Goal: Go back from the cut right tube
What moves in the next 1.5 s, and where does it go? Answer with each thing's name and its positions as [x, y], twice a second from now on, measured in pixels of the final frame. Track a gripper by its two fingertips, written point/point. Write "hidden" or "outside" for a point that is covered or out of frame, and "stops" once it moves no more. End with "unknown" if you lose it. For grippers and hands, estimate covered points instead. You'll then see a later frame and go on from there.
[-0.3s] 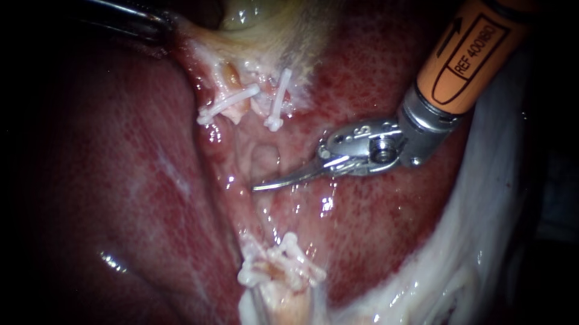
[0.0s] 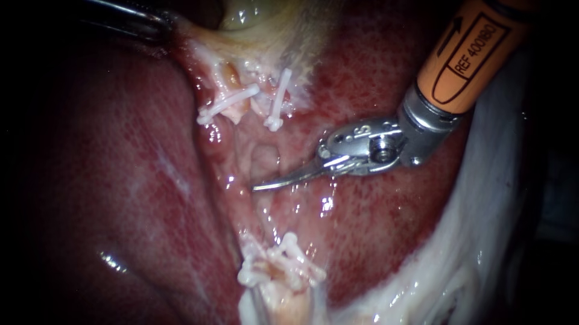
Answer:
left gripper: [175, 25]/[168, 43] [175, 25]/[168, 43] [175, 26]/[167, 45] [185, 38]/[176, 60]
right gripper: [252, 187]/[252, 190] [247, 169]/[265, 211] [331, 165]/[337, 219] [363, 158]/[365, 212]

